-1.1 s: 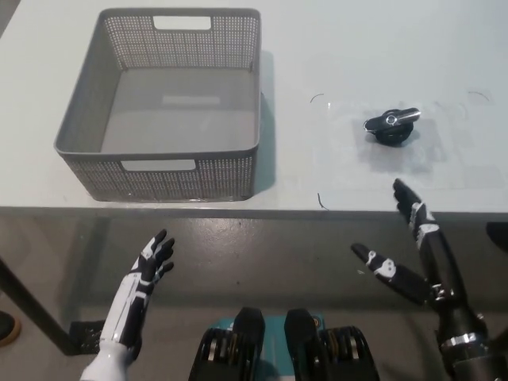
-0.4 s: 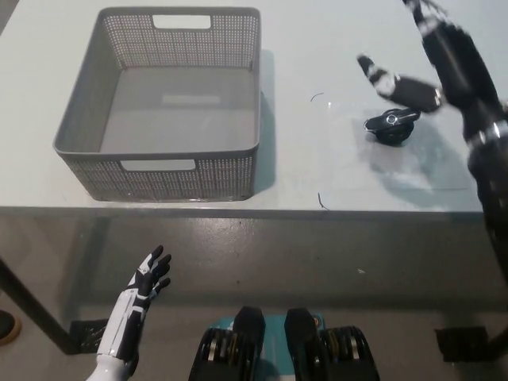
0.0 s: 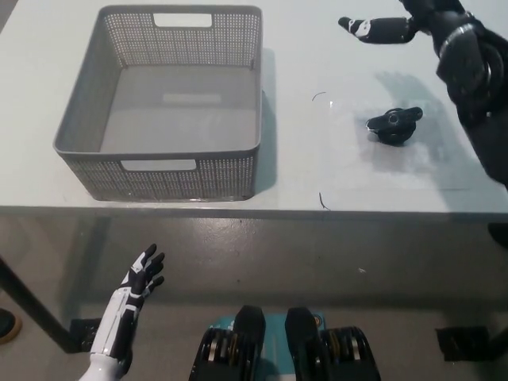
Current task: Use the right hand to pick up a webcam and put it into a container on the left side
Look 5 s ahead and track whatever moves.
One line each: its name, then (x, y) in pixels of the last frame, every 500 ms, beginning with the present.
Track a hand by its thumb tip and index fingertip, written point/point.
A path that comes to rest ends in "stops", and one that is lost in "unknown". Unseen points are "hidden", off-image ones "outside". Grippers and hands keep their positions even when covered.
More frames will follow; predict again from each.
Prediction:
black webcam: (393, 126) (393, 126) (393, 126) (393, 126) (393, 126) (393, 126) (395, 127) (398, 119) (405, 93) hidden hidden
left robot hand: (141, 272)/(155, 245) (135, 267)/(148, 238) (133, 264)/(148, 235) (133, 258)/(149, 228) (132, 252)/(149, 221) (128, 247)/(146, 217) (123, 240)/(141, 210) (121, 235)/(139, 204) (118, 228)/(136, 197) (116, 226)/(134, 196) (121, 229)/(139, 199)
right robot hand: (340, 21)/(373, 0) (366, 65)/(387, 13) (380, 98)/(402, 53) (372, 108)/(393, 65) (365, 118)/(383, 77) (364, 135)/(380, 97) (370, 143)/(385, 108) (378, 132)/(387, 102) (385, 102)/(391, 75) outside outside

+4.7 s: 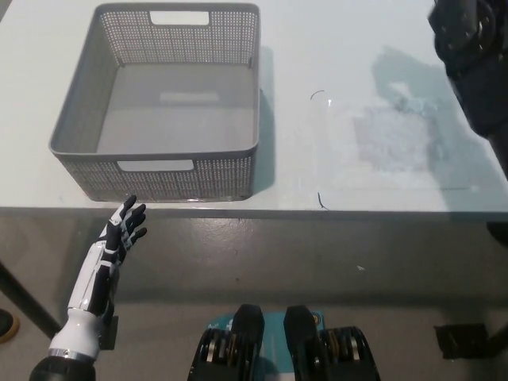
black webcam: hidden hidden hidden (185, 31) (214, 89) (204, 116) (202, 131) (202, 137) stops
left robot hand: (116, 227)/(134, 197) (125, 231)/(142, 201) (145, 233)/(160, 202) (158, 233)/(171, 202) (164, 227)/(178, 194) (167, 225)/(182, 192) (172, 242)/(186, 210) (174, 255)/(188, 224) (174, 260)/(188, 230) (173, 264)/(186, 237) (150, 290)/(164, 263)
right robot hand: outside outside (133, 0)/(139, 0) (164, 35)/(167, 4) (194, 97)/(200, 68) (194, 113)/(196, 64) (172, 53)/(199, 18) outside (348, 40)/(410, 0) (404, 191)/(455, 120) (416, 304)/(450, 239)

